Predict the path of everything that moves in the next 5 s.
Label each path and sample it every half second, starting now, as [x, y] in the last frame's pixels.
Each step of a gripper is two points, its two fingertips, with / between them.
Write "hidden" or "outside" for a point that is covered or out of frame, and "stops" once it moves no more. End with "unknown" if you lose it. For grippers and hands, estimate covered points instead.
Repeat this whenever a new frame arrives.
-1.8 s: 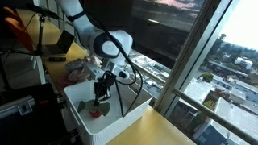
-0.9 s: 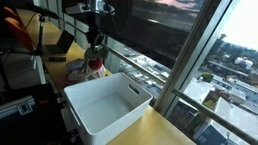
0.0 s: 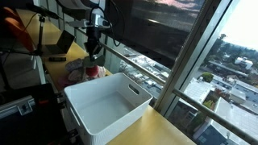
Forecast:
pale pink shirt: [87, 70] [87, 70] [87, 70] [87, 70] [88, 71] [87, 74] [88, 74] [90, 69] [97, 62] [114, 48] [125, 43]
light blue checkered garment: [76, 65] [76, 65] [76, 65] [76, 65] [76, 66] [77, 68] [80, 68] [83, 61] [88, 53] [98, 45] [106, 42]
gripper: [93, 61]/[92, 61] [97, 61]/[92, 60] [100, 54]/[90, 52] [96, 46]/[87, 43] [93, 56]/[84, 53] [93, 75]/[84, 72] [90, 78]/[85, 76] [88, 68]/[88, 68] [98, 50]/[98, 50] [117, 29]/[117, 29] [134, 9]/[134, 9]

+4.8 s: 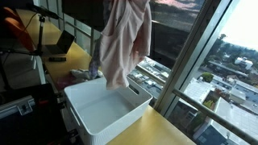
pale pink shirt: [125, 39] [125, 48] [125, 56] [136, 46] [126, 46] [117, 48] [118, 67] [114, 96] [110, 116] stops
light blue checkered garment: [104, 39] [110, 47] [116, 54] [130, 44] [121, 45] [113, 46] [111, 60] [108, 86] [106, 105] stops
gripper: [130, 11]/[130, 11] [133, 17]/[133, 17] [133, 32]/[133, 32] [148, 1]/[148, 1] outside [126, 21]/[126, 21] [122, 48]/[122, 48] [129, 51]/[123, 47] [112, 46]/[103, 42] [93, 55]/[85, 51] [95, 62]/[86, 60]

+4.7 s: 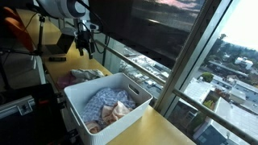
pale pink shirt: [110, 116] [110, 116] [110, 116] [110, 116] [110, 116] [110, 116] [110, 116] [111, 116] [113, 118] [115, 119] [118, 120]
light blue checkered garment: [106, 105] [106, 105] [106, 105] [106, 105] [106, 105] [106, 105] [106, 105] [107, 105] [108, 106] [110, 107] [112, 107]
small white cloth: [94, 75] [94, 75] [93, 76] [90, 78] [87, 79] [87, 78] [87, 76] [87, 76] [87, 77] stops
white plastic basket: [107, 108] [107, 108] [107, 108] [107, 108] [107, 108] [107, 108] [107, 108] [107, 108] [109, 109] [110, 110] [112, 110]
gripper: [91, 58]/[83, 56] [100, 66]/[91, 64] [99, 81]/[90, 77] [91, 88]/[82, 83] [86, 91]/[81, 88] [77, 88]/[77, 88] [78, 75]/[78, 75] [81, 78]/[75, 75] [80, 87]/[69, 81] [82, 90]/[70, 85] [84, 90]/[72, 86]

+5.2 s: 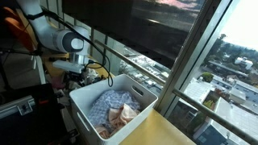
red plush radish with green leaves: [71, 97] [70, 100] [69, 103] [70, 104] [71, 104] [73, 100] [81, 86] [99, 68] [117, 68] [123, 81] [115, 109]
small white cloth: [85, 79] [85, 79] [85, 79] [85, 80] [86, 82] [85, 82] [88, 74] [106, 58] [128, 54] [135, 66] [127, 93]
gripper: [82, 93]/[69, 89] [74, 97]/[57, 97] [76, 95]/[59, 97] [84, 93]/[69, 95] [86, 99]/[74, 100] [79, 97]/[75, 97] [79, 75]/[75, 75] [104, 49]/[100, 49] [134, 36]/[129, 37] [136, 57]/[132, 57] [139, 60]/[125, 59]

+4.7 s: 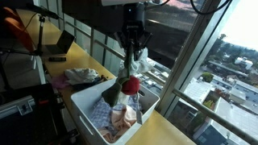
red plush radish with green leaves: [122, 85] [112, 118] stops
small white cloth: [134, 70] [124, 103] stops
off-white towel: [81, 76] [81, 76] [81, 76] [81, 76] [81, 76] [81, 76] [80, 76] [80, 77] [84, 71] [90, 65] [98, 55]
dark blue garment: [88, 83] [88, 83] [88, 83] [88, 83] [88, 83] [88, 83] [88, 84] [88, 84] [90, 82] [92, 78] [96, 73]
bright pink cloth: [61, 81] [61, 81] [61, 81] [61, 81] [61, 81] [61, 81] [61, 81] [61, 81] [65, 84] [69, 87] [73, 89]
gripper: [135, 61]/[129, 60] [138, 57]/[121, 55] [104, 51]/[86, 49] [91, 44]/[74, 40] [102, 56]/[88, 54] [100, 68]/[87, 66] [95, 80]/[84, 78] [91, 84]/[83, 82] [83, 85]/[81, 84] [87, 82]/[87, 82] [102, 63]/[102, 63]

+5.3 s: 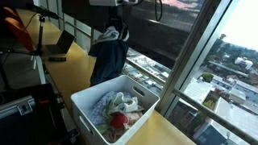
off-white towel: [111, 35] [130, 1] hidden [140, 44] [132, 57] [121, 85] [117, 99] stops
dark blue garment: [109, 61] [133, 39] [146, 37] [136, 67] [128, 88] [124, 105] [122, 113] stops
bright pink cloth: hidden [121, 71] [128, 70] hidden hidden [136, 94] stops
gripper: [115, 45]/[115, 45] [139, 8]/[139, 8] [156, 1]/[156, 1] [149, 42]/[149, 42] [136, 68]/[135, 67] [133, 72]/[125, 67] [127, 59]/[112, 54] [111, 62]/[95, 59] [110, 62]/[94, 59] [113, 61]/[98, 61] [110, 64]/[98, 66]

